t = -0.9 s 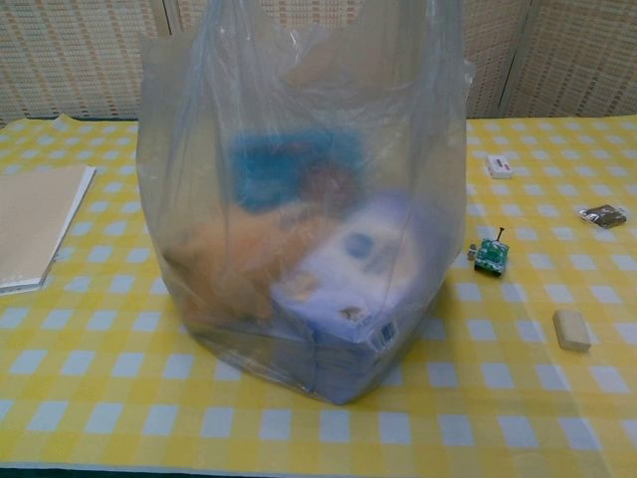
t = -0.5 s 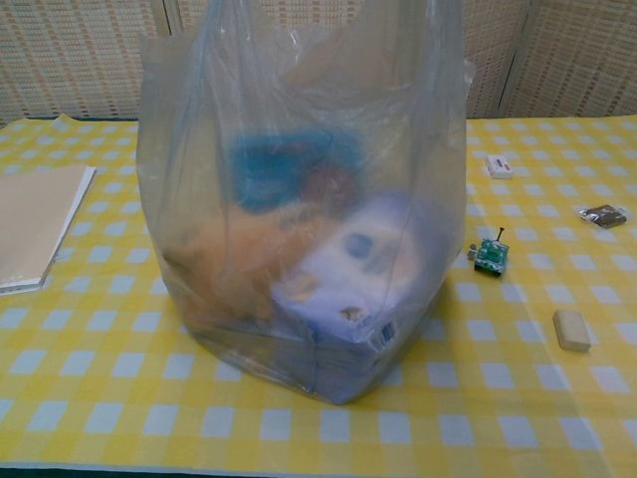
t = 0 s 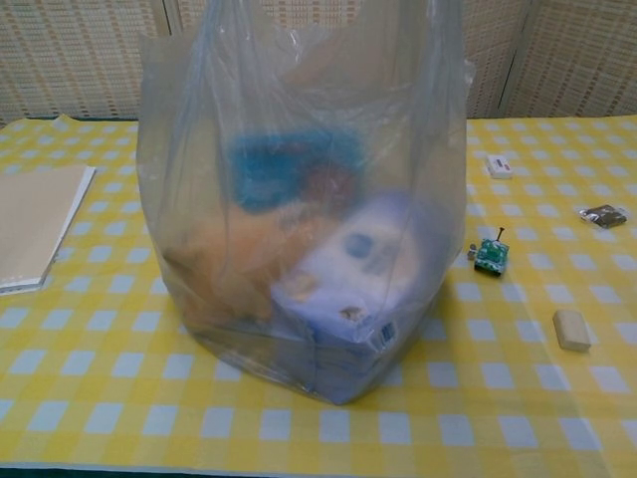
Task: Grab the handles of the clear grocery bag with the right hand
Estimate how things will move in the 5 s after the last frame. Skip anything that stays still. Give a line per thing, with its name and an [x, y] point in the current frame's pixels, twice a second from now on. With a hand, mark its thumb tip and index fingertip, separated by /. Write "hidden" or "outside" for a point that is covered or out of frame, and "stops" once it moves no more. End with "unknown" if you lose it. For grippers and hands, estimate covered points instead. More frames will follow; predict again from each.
clear plastic grocery bag with items: [303, 199] [303, 199] [303, 199] [303, 199] [302, 200] [300, 202] [299, 204] [295, 205] [290, 203] [286, 200] [291, 198]
black five-fingered robot hand: outside outside [506, 0]/[426, 0] [444, 0]/[358, 0] [395, 3]/[318, 0] [333, 11]/[277, 0] [286, 0]/[243, 0] [239, 0]/[193, 0] [189, 0]/[138, 0] [147, 0]/[93, 0] [174, 0]/[115, 0]

